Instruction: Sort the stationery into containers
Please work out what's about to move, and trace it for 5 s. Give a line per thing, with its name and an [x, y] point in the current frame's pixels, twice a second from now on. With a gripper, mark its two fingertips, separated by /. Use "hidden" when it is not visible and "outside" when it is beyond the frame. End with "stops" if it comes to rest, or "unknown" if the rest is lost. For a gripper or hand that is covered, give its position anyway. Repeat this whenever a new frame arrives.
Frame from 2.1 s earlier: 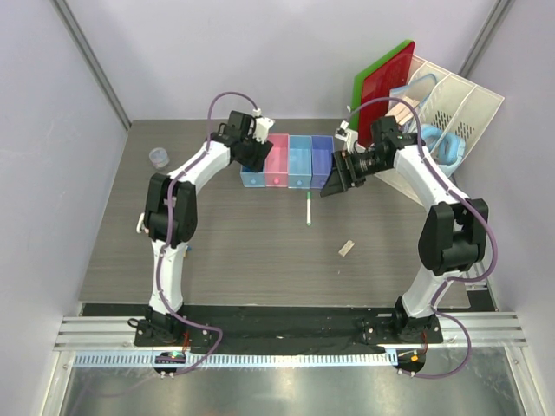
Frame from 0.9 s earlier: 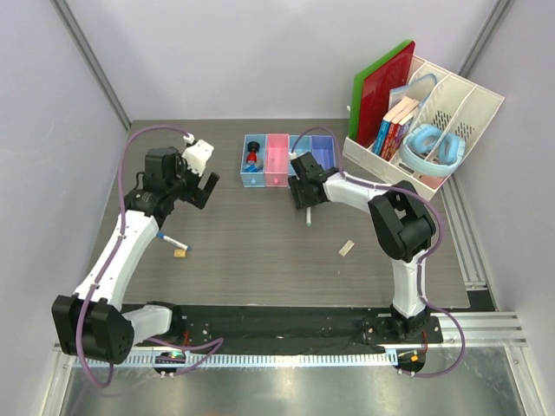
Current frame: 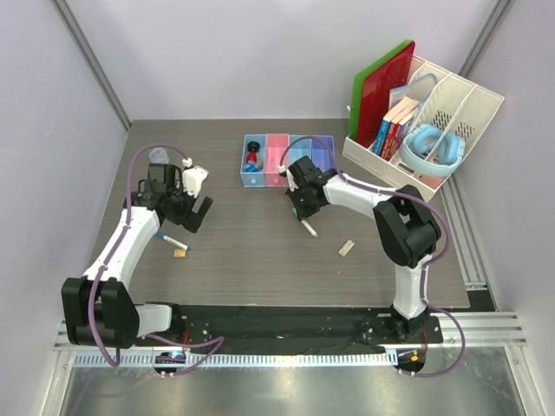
green-capped white marker: [305, 223] [315, 180] [322, 154] [322, 157] [321, 160] stops
blue-capped white marker: [173, 241] [173, 241] [173, 241] [173, 241] [173, 241] [173, 241] [173, 238] [175, 233] [180, 229] [188, 225] [194, 226]
robot's left gripper: [174, 209]/[200, 224] [176, 221]/[202, 233] [175, 228]/[201, 238] [172, 235]/[198, 244] [171, 238]/[196, 246] [169, 245]/[195, 252] [169, 242]/[194, 249] [167, 234]/[192, 241] [171, 230]/[196, 237] [185, 225]/[209, 235] [193, 228]/[201, 232]
robot's right gripper: [301, 217]/[302, 217] [314, 169]/[315, 169] [321, 144]/[321, 144] [318, 144]/[321, 143] [317, 149]/[325, 147] [319, 141]/[329, 138] [321, 147]/[330, 144] stops

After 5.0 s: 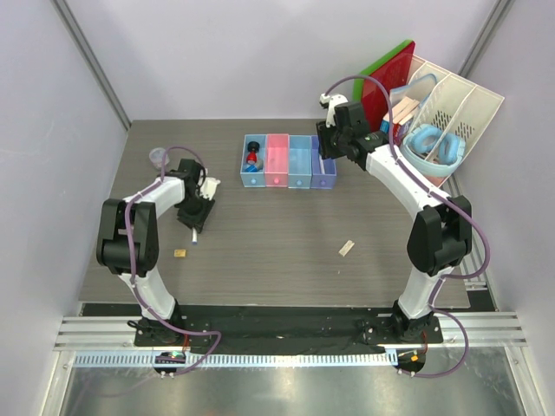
blue-capped white marker: [194, 226] [205, 223] [257, 158] [310, 143] [323, 141] [322, 152] [316, 161] stops
robot's left gripper: [193, 228]/[200, 231] [202, 227]/[203, 228] [254, 165]/[255, 165] [311, 147]/[311, 147] [326, 139]/[326, 139] [323, 155]/[323, 155] [319, 155]/[327, 156] [286, 134]/[304, 142] [204, 171]/[229, 184] [196, 197]/[220, 211] [198, 200]/[221, 213]
robot's right gripper: [320, 151]/[330, 148] [322, 155]/[334, 152] [331, 172]/[359, 159] [373, 203]/[404, 190] [379, 208]/[410, 196] [379, 207]/[410, 196] [378, 207]/[409, 196] [356, 222]/[381, 207] [338, 247]/[358, 229] [343, 251]/[362, 233] [338, 251]/[355, 234]

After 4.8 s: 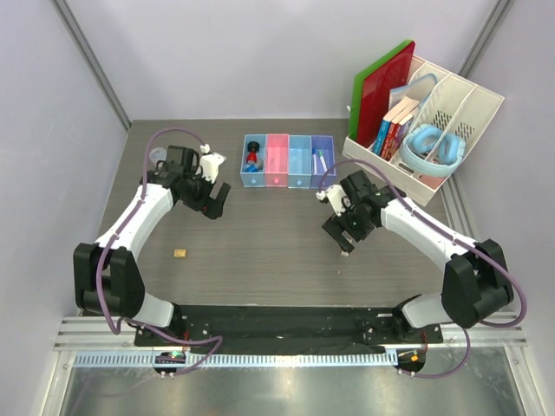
long beige eraser: [346, 248] [346, 248] [346, 248] [346, 248] [347, 248] hidden hidden hidden [297, 166] stops
robot's left gripper: [198, 200]/[221, 213] [197, 198]/[220, 212] [196, 196]/[220, 211] [195, 195]/[218, 210] [194, 194]/[218, 210] [189, 200]/[210, 218] [183, 221]/[202, 241] [179, 231]/[198, 250] [177, 236]/[196, 255] [173, 253]/[191, 272] [176, 242]/[192, 263]
robot's right gripper: [344, 249]/[361, 230] [330, 252]/[349, 241] [333, 254]/[353, 245] [337, 256]/[354, 251] [343, 254]/[348, 252] [341, 235]/[346, 232] [323, 177]/[329, 175] [302, 158]/[307, 155] [297, 164]/[306, 159] [297, 161]/[308, 155] [305, 160]/[317, 154]

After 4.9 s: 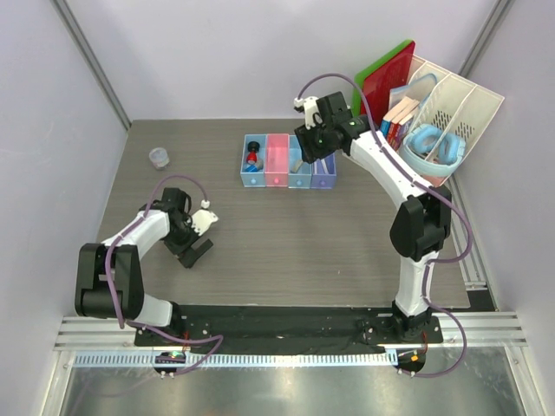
small yellow eraser: hidden [179, 253] hidden hidden [185, 218] hidden hidden hidden hidden hidden [305, 165]
robot's left gripper: [174, 245]/[191, 265] [179, 241]/[191, 261] [174, 242]/[183, 260] [178, 245]/[180, 254] [184, 240]/[184, 242] [236, 181]/[237, 182] [305, 158]/[306, 159] [311, 157]/[311, 158] [300, 159]/[306, 165] [277, 134]/[296, 150] [170, 111]/[197, 120]
robot's right gripper: [303, 159]/[315, 153] [307, 166]/[318, 159] [307, 167]/[319, 161] [309, 165]/[321, 158] [313, 163]/[326, 156] [338, 171]/[355, 165] [347, 202]/[375, 189] [350, 202]/[379, 188] [350, 202]/[378, 189] [349, 202]/[377, 189] [345, 204]/[372, 190]

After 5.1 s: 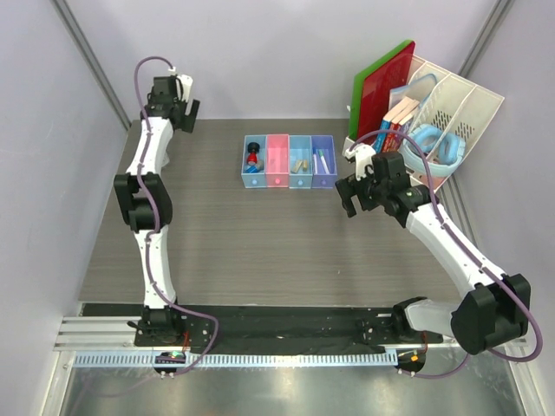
small clear jar of paper clips: [159, 158] [159, 158] [159, 158] [159, 158] [160, 158] [176, 160] hidden hidden hidden hidden hidden
robot's left gripper: [160, 117]/[188, 125] [148, 141]/[174, 145] [150, 150]/[174, 153] [151, 154]/[169, 156] [154, 154]/[169, 155] [172, 154]/[187, 157] [232, 122]/[246, 131] [269, 138]/[281, 148] [279, 137]/[291, 148] stops

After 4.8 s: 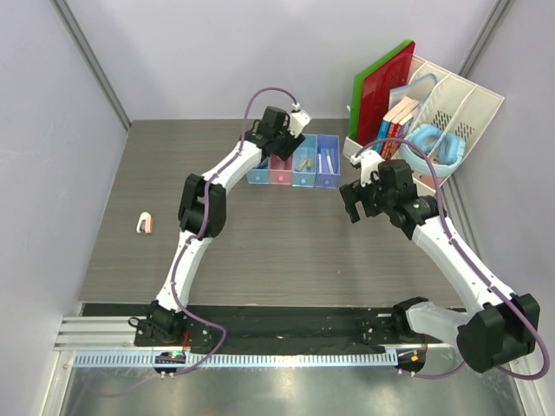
robot's left gripper: [281, 141]/[292, 152] [278, 135]/[295, 153] [279, 136]/[296, 154] [284, 141]/[297, 161] [284, 140]/[294, 162] [279, 137]/[289, 156] [276, 143]/[288, 161] [270, 140]/[280, 151] [273, 161]/[284, 170] [275, 162]/[286, 170] [274, 173]/[284, 180]
robot's right gripper: [347, 208]/[374, 194] [346, 208]/[373, 194] [346, 208]/[373, 194] [346, 208]/[373, 194] [346, 209]/[372, 194] [345, 210]/[372, 195] [340, 210]/[365, 196] [323, 177]/[347, 168] [311, 157]/[334, 150] [309, 163]/[332, 158] [306, 165]/[329, 158]

